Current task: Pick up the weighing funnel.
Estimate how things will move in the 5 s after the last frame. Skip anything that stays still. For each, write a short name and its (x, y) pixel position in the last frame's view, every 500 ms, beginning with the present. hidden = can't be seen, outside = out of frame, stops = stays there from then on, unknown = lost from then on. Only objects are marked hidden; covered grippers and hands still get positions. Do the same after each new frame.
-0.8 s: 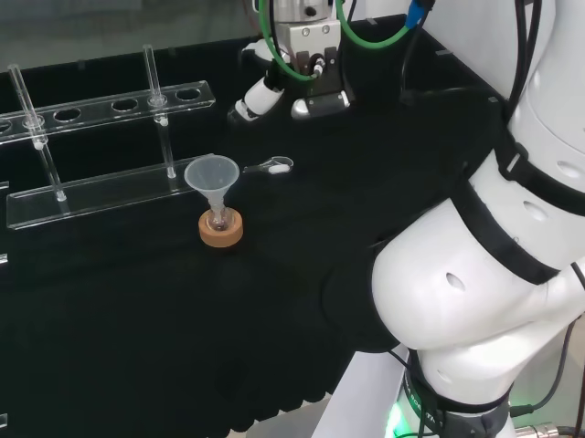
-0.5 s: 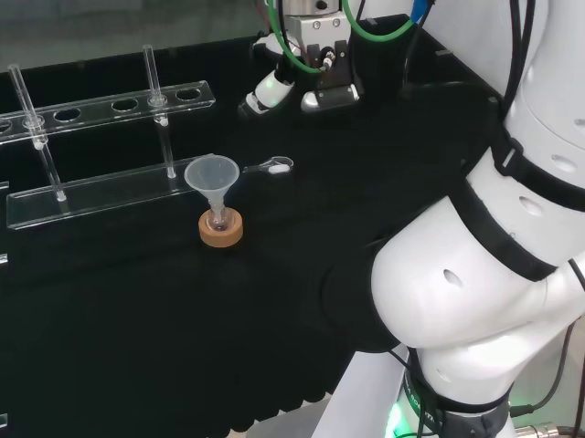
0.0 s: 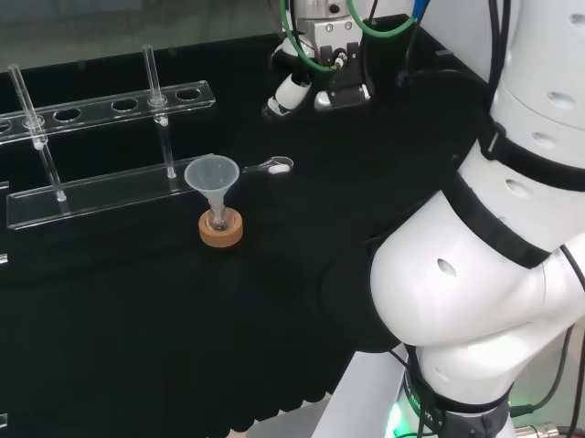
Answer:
robot's hand: (281, 92) (287, 113) (282, 133) (280, 146) (281, 155) (282, 158) (282, 160) (276, 161) (276, 162) (278, 166) (281, 169)

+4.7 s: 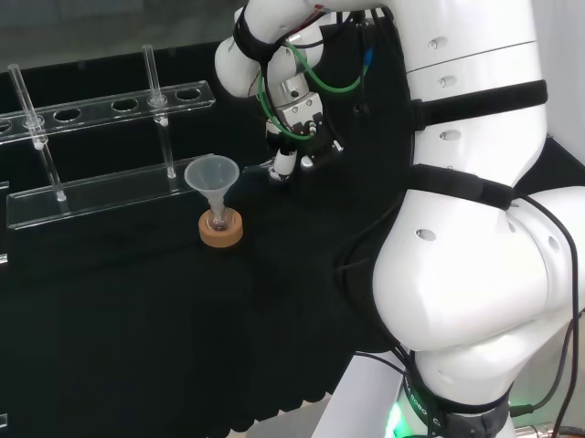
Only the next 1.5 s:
clear glass weighing funnel: (270, 166) (270, 162) (271, 157) (271, 152)
robot's hand: (278, 166) (283, 168) (286, 165) (287, 154)

